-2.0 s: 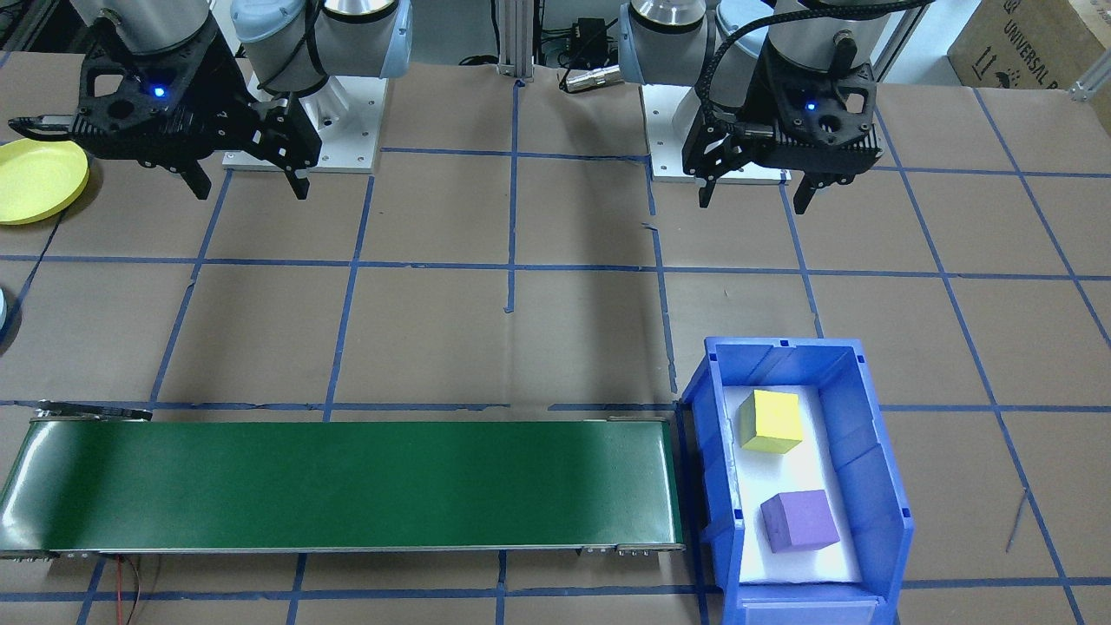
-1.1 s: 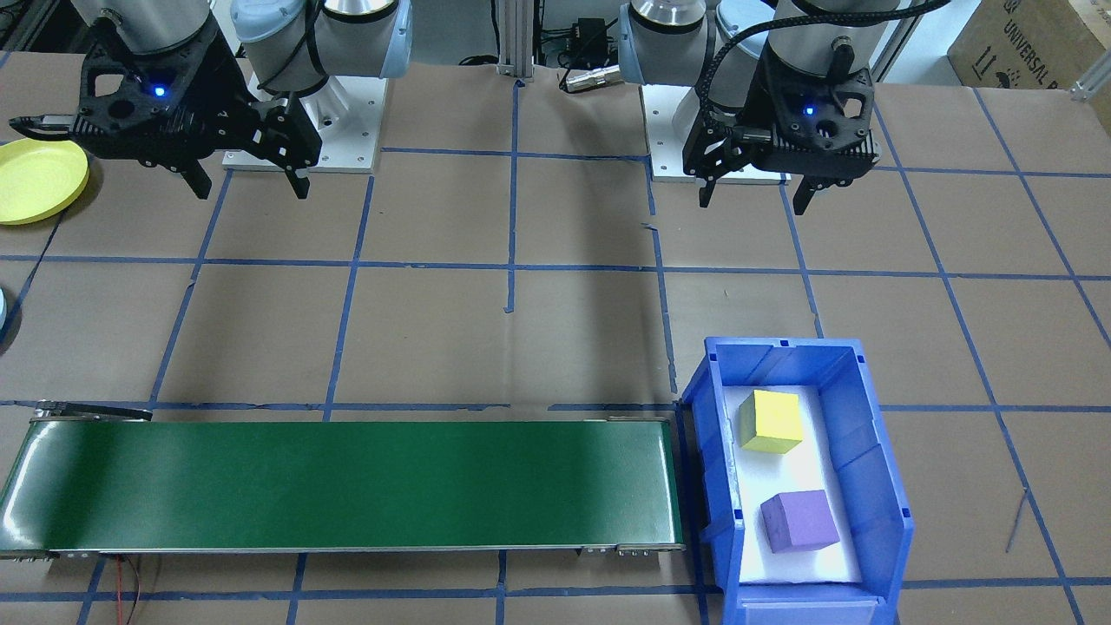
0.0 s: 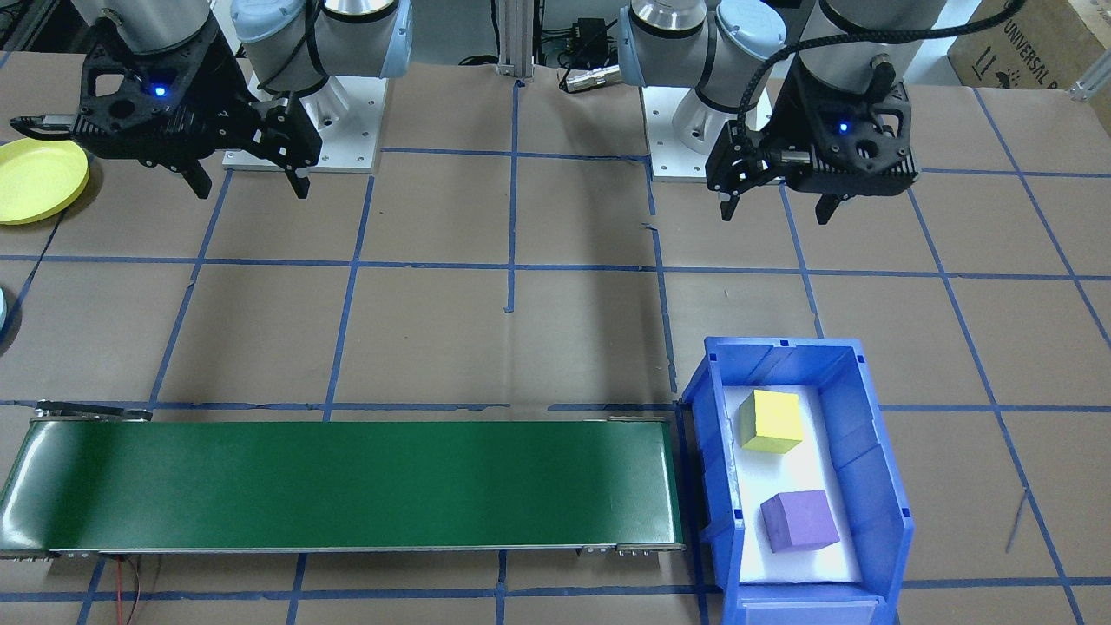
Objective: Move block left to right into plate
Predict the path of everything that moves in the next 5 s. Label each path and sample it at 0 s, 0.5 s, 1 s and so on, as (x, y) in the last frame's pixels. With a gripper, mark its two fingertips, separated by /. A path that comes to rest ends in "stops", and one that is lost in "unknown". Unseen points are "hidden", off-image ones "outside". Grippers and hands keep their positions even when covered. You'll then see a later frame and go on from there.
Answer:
purple foam cube: (800, 521) (800, 521) (800, 521) (800, 521) (813, 512) (828, 503) (793, 484) (673, 451) (645, 467) (617, 472) (588, 473)
right gripper: (726, 220)/(823, 224) (741, 315)/(828, 321) (756, 410)/(834, 418) (771, 505)/(840, 515) (782, 507)/(853, 516) (792, 500)/(868, 507) (757, 484)/(831, 490) (642, 453)/(706, 458) (613, 469)/(678, 473) (626, 420)/(699, 424) (646, 358)/(730, 362)

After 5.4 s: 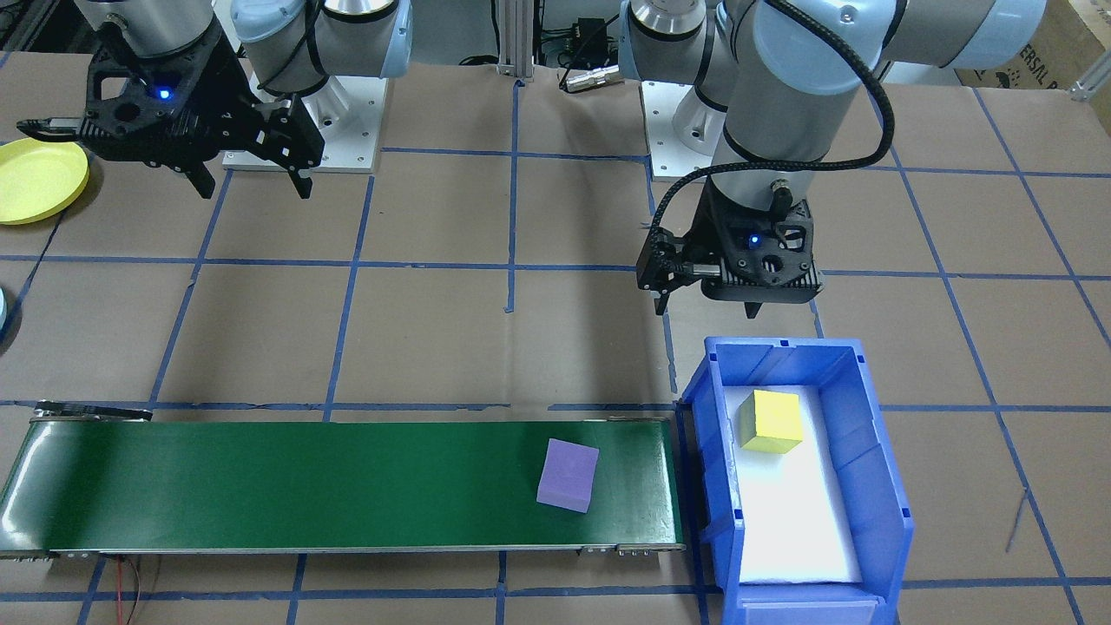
purple foam cube: (568, 474) (540, 475) (512, 475) (479, 476) (445, 476) (413, 476) (383, 476) (354, 477) (325, 477) (298, 477) (270, 477)
yellow foam cube: (771, 420) (771, 420) (771, 420) (775, 420) (782, 419) (779, 418) (744, 429) (671, 457) (603, 483) (577, 481) (550, 480)
left gripper: (208, 196)/(306, 196) (208, 196)/(306, 196) (208, 196)/(306, 196) (208, 196)/(306, 196) (208, 196)/(306, 196) (208, 196)/(306, 196) (208, 196)/(306, 196) (208, 196)/(306, 196) (204, 203)/(297, 204) (162, 267)/(220, 270) (121, 330)/(142, 336)
right gripper: (660, 314)/(752, 318) (699, 314)/(788, 317) (738, 314)/(824, 316) (751, 351)/(829, 354) (755, 400)/(822, 405) (746, 422)/(817, 428) (707, 429)/(786, 436) (637, 459)/(708, 464) (578, 476)/(643, 480) (606, 390)/(681, 394) (635, 304)/(718, 307)

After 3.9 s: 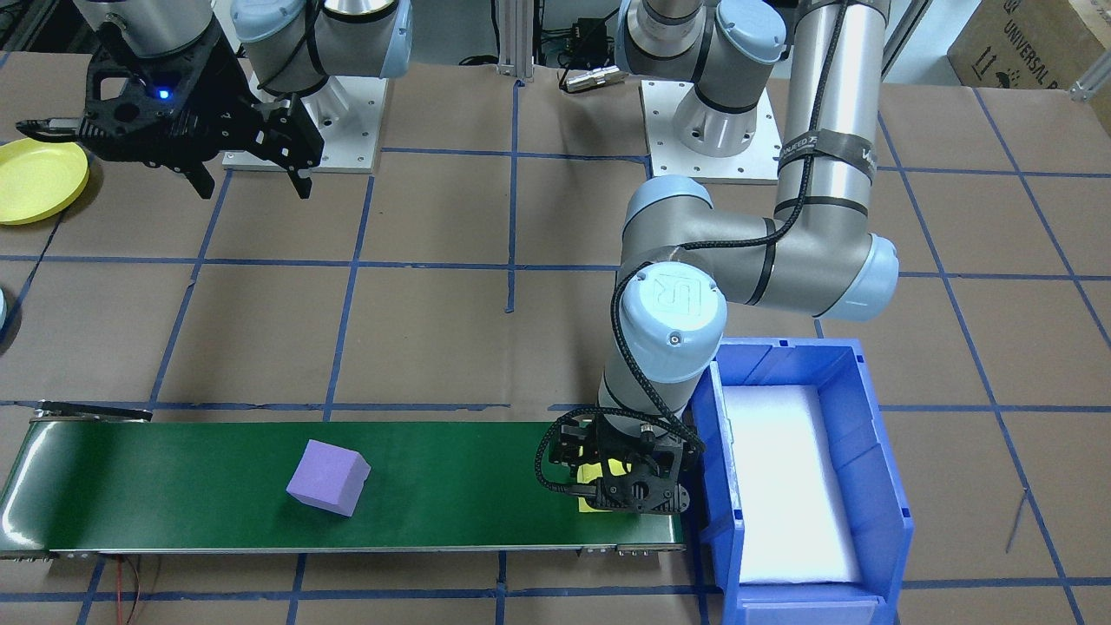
purple foam cube: (328, 477) (301, 477) (273, 477) (246, 477) (211, 477) (179, 478) (148, 479) (125, 479) hidden hidden hidden
yellow foam cube: (606, 483) (580, 482) (553, 480) (527, 479) (494, 479) (464, 479) (435, 479) (407, 479) (381, 480) (355, 481) (325, 481)
left gripper: (208, 196)/(306, 196) (167, 260)/(228, 262) (125, 323)/(151, 328) (84, 386)/(74, 395) (126, 459)/(69, 462) (142, 479)/(86, 473) (148, 484)/(108, 466) (153, 488)/(125, 462) outside outside outside
right gripper: (575, 486)/(639, 490) (603, 400)/(676, 403) (632, 314)/(714, 317) (660, 227)/(751, 231) (663, 220)/(755, 224) (663, 221)/(755, 224) (662, 222)/(754, 225) (662, 223)/(754, 226) (666, 225)/(759, 227) stops

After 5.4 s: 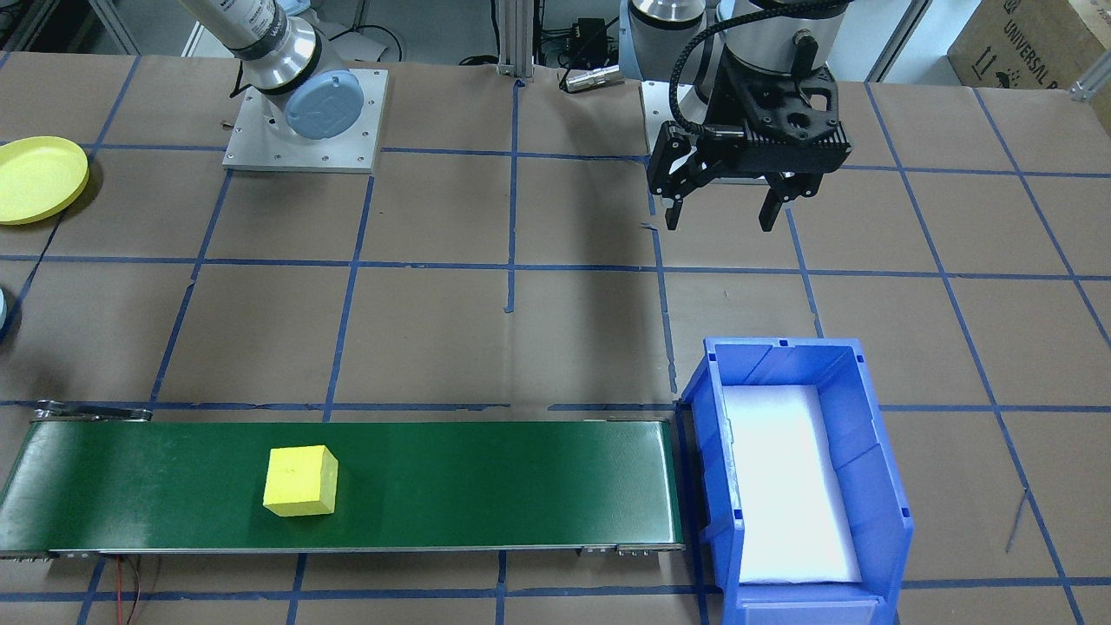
yellow foam cube: (300, 481) (278, 481) (255, 481) (228, 481) (197, 481) (166, 481) (134, 481) (102, 481) (49, 393) (4, 280) (4, 215)
left gripper: outside outside outside outside outside outside (139, 477)/(82, 475) (126, 476)/(96, 460) (66, 383)/(53, 362) (6, 266)/(2, 247) (7, 204)/(1, 191)

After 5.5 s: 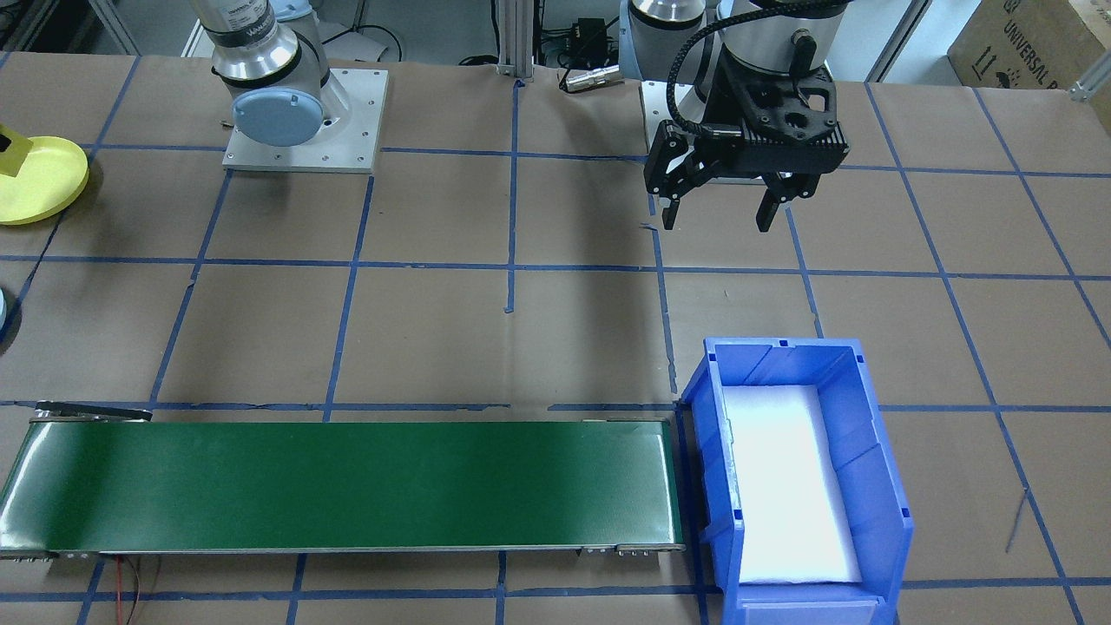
left gripper: (9, 142)/(0, 135) (8, 142)/(0, 136) (7, 142)/(0, 137) outside outside (34, 169)/(126, 192) (161, 166)/(258, 183) (191, 175)/(295, 186) (209, 182)/(317, 188) stops

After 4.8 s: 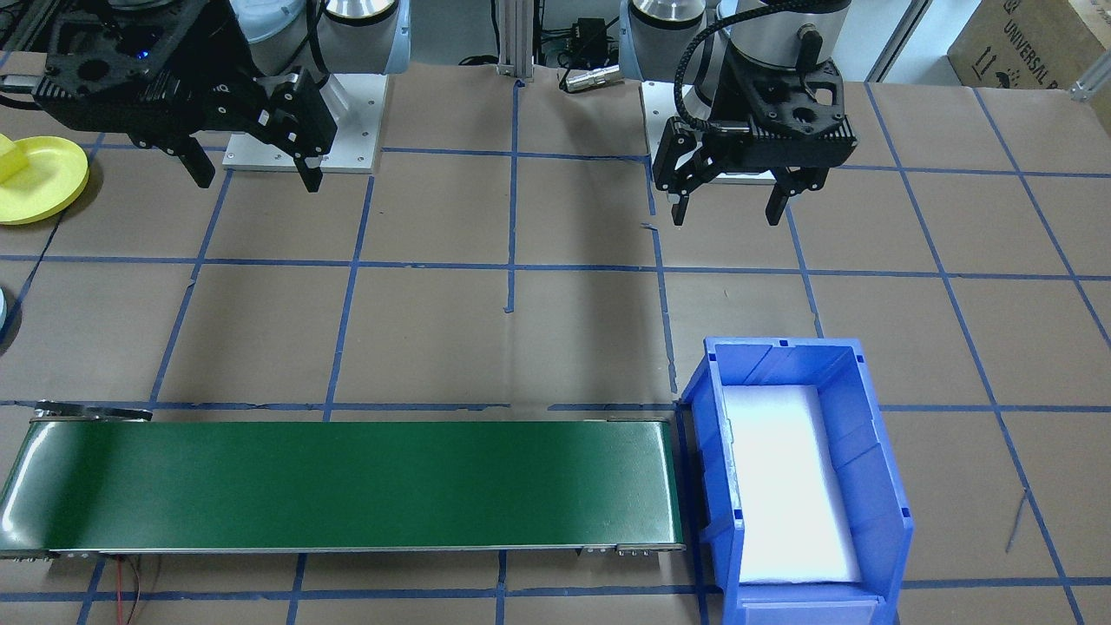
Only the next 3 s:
left gripper: (205, 186)/(314, 191) (214, 186)/(322, 188) (200, 185)/(308, 189) (183, 184)/(291, 192) (165, 183)/(275, 194) (177, 188)/(285, 193) (187, 192)/(295, 194)

